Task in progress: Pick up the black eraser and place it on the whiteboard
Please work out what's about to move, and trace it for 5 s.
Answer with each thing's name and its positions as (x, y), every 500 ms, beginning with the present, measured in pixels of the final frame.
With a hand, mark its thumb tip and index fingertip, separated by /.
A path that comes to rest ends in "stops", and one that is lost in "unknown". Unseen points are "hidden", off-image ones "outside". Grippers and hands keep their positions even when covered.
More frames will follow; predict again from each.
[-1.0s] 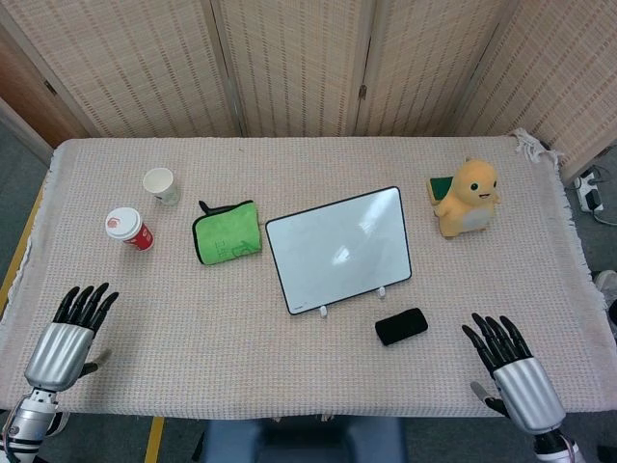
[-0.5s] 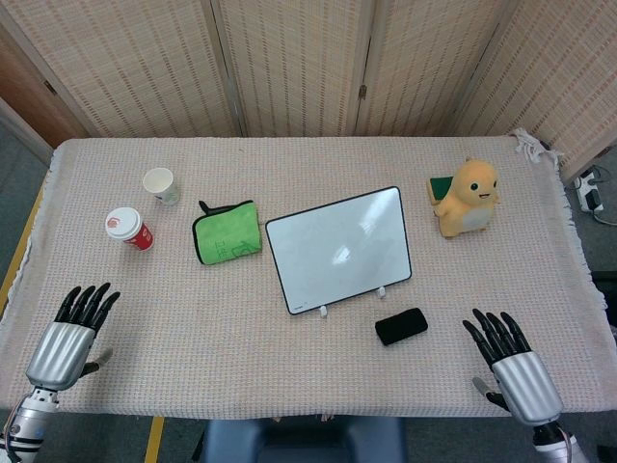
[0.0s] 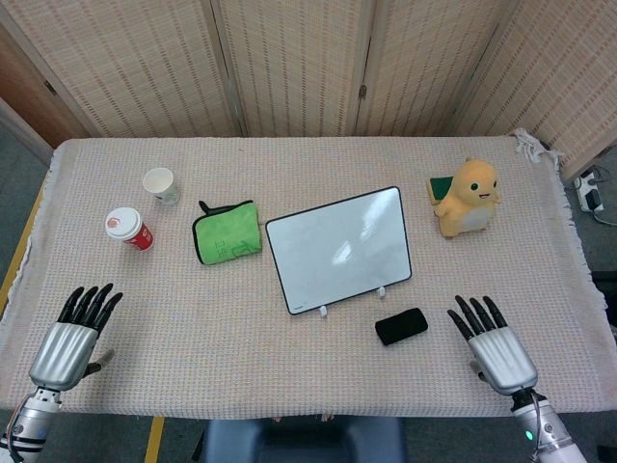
black eraser: (401, 326) (401, 326) (401, 326) (401, 326) (402, 326) (404, 320) (399, 287) (381, 253) (371, 241) (365, 241) (365, 241)
right robot hand: (470, 363)/(448, 311) (421, 342)/(408, 316) (408, 338)/(395, 310) (405, 336)/(392, 307) (405, 335)/(393, 306) (407, 329)/(397, 299) (405, 301)/(398, 268) (387, 268)/(382, 235) (377, 257)/(370, 216) (396, 280)/(389, 224) (455, 332)/(452, 275)

